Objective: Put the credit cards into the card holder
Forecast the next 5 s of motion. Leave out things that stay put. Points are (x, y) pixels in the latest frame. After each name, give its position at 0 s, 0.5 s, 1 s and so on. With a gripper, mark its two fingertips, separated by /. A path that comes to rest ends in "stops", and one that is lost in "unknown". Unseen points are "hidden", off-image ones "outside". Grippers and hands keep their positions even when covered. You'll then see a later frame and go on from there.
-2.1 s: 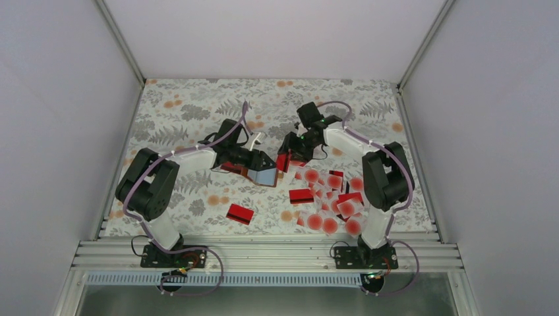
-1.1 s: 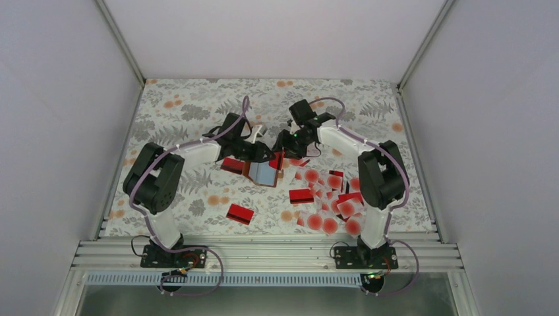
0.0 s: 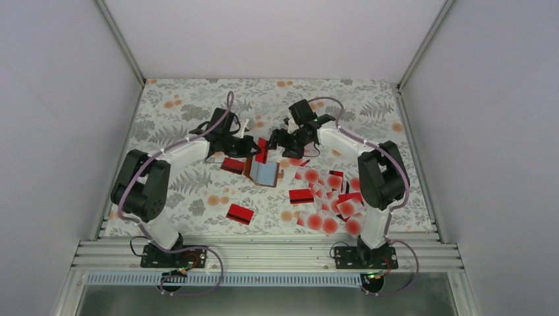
red card with black stripe: (261, 150) (252, 162) (251, 167) (252, 167) (249, 168) (249, 168) (251, 167) (253, 167) stops
robot's left gripper: (260, 151)/(261, 151) (251, 163)/(252, 163) (251, 168)/(251, 168) (252, 168)/(252, 168) (248, 169)/(249, 169) (248, 168)/(248, 168) (250, 166)/(250, 166) (252, 167)/(253, 167) stops
robot's right gripper: (266, 147)/(282, 155) (263, 155)/(273, 160) (263, 161)/(272, 165) (266, 170)/(275, 175) (266, 171)/(274, 175) (266, 171)/(274, 174) stops

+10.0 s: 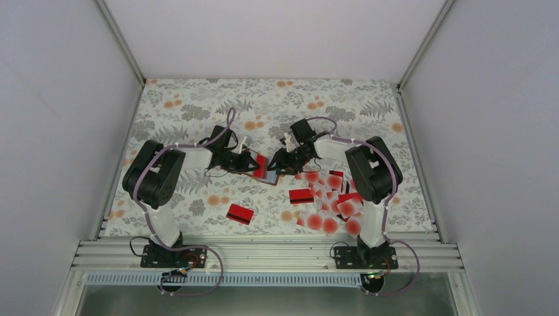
red card with black stripe: (260, 166) (264, 168) (267, 168) (269, 168) (272, 168) stops
robot's left gripper: (259, 168)/(259, 168) (265, 170)/(265, 169) (265, 172)/(269, 171) (265, 172)/(271, 172) (267, 170)/(275, 172) (259, 159)/(266, 161) (265, 164)/(268, 165) stops
robot's right gripper: (268, 170)/(277, 174) (272, 169)/(281, 172) (272, 169)/(281, 172) (274, 168)/(282, 171) (277, 166)/(286, 169) (276, 164)/(284, 168) (277, 164)/(285, 168) (276, 164)/(284, 169) (280, 162)/(289, 166) (273, 160)/(281, 164) (275, 163)/(282, 167)

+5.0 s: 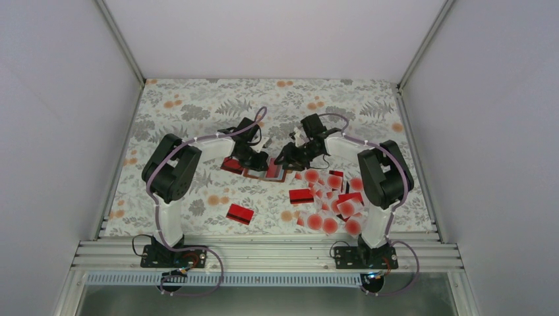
red card with black stripe: (273, 168) (273, 168) (270, 168) (266, 167) (259, 166) (255, 166) (256, 166) (256, 166) hidden (256, 166) (256, 166)
robot's left gripper: (267, 169)/(267, 169) (267, 169)/(267, 169) (267, 169)/(267, 169) (259, 160)/(261, 161) (241, 154)/(244, 154) (239, 155)/(241, 156) (238, 149)/(244, 150) (246, 162)/(261, 167) (248, 160)/(266, 169) (250, 166)/(266, 177) (252, 164)/(268, 175)
robot's right gripper: (275, 163)/(283, 168) (275, 165)/(282, 169) (271, 163)/(279, 167) (269, 162)/(277, 166) (260, 160)/(268, 164) (250, 158)/(258, 162) (267, 150)/(278, 151) (301, 160)/(325, 163) (321, 183)/(346, 196) (337, 196)/(354, 218) (339, 201)/(353, 219)

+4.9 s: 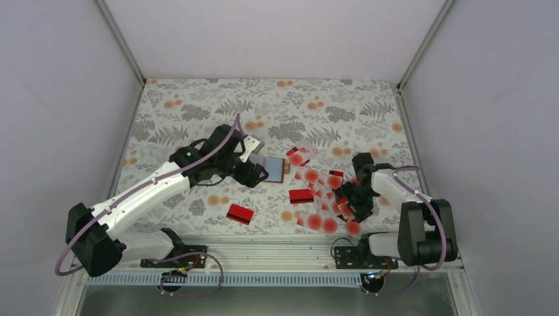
white card with red circles: (349, 207) (349, 206) (343, 201) (330, 190) (316, 180) (301, 172) (286, 165) (270, 159) (272, 137) (277, 119) (282, 103)
red card with black stripe: (350, 200) (350, 199) (348, 197) (346, 194) (344, 191) stops
robot's left gripper: (251, 165)/(267, 175) (251, 163)/(267, 174) (251, 163)/(267, 174) (250, 162)/(267, 171) (248, 156)/(264, 159) (261, 148)/(275, 147) (266, 149)/(276, 147) (272, 148)/(272, 148) (272, 132)/(273, 132) (283, 104)/(283, 104) (285, 91)/(285, 91)
robot's right gripper: (338, 200)/(353, 220) (340, 204)/(350, 217) (337, 202)/(347, 214) (324, 191)/(335, 200) (300, 176)/(312, 182) (274, 170)/(287, 173) (264, 167)/(277, 168) (260, 162)/(276, 164) (274, 141)/(290, 145) (285, 128)/(288, 128) (286, 110)/(286, 107)

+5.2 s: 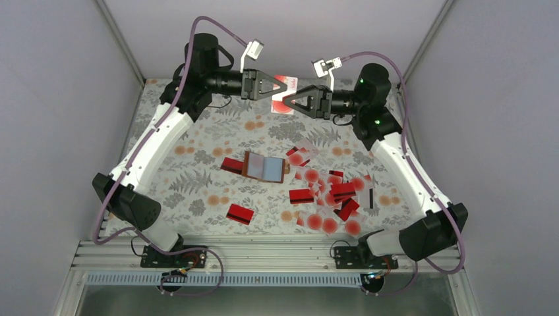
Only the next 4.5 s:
white card with red circles: (284, 95) (284, 103) (284, 110) (282, 110) (278, 97) (272, 103) (265, 122) (258, 143) (257, 155) (258, 159)
robot's left gripper: (285, 88)/(285, 88) (286, 86)/(286, 86) (279, 87)/(285, 89) (261, 106)/(272, 103) (266, 99)/(271, 95) (271, 90)/(272, 88) (270, 87)/(270, 87) (258, 143)/(258, 143) (258, 154)/(258, 154) (258, 157)/(259, 157)
robot's right gripper: (285, 101)/(285, 99) (284, 98)/(284, 98) (284, 96)/(284, 96) (279, 109)/(279, 109) (276, 91)/(277, 91) (276, 83)/(276, 83) (280, 89)/(287, 100) (281, 146)/(291, 153) (269, 161)/(279, 166) (269, 164)/(278, 169)

